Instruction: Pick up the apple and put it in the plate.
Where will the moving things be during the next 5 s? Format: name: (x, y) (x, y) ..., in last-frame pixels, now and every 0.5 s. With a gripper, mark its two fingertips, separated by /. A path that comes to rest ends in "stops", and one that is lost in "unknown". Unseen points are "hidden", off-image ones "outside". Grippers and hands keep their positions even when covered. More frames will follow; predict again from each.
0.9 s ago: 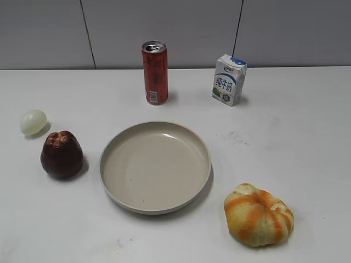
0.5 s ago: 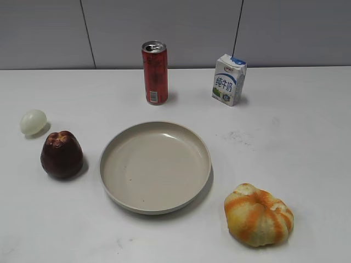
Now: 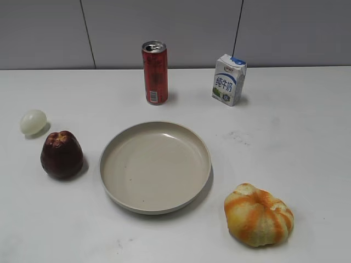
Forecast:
dark red apple: (62, 155) (62, 155) (62, 154) (64, 153) (104, 151) (144, 148) (152, 155) stops
robot's left gripper: outside outside (31, 130)/(64, 139) (48, 147)/(74, 155) (60, 102)/(89, 108) (133, 136)/(158, 146) (140, 149)/(168, 162) (121, 80)/(153, 96) outside/(8, 99) outside outside

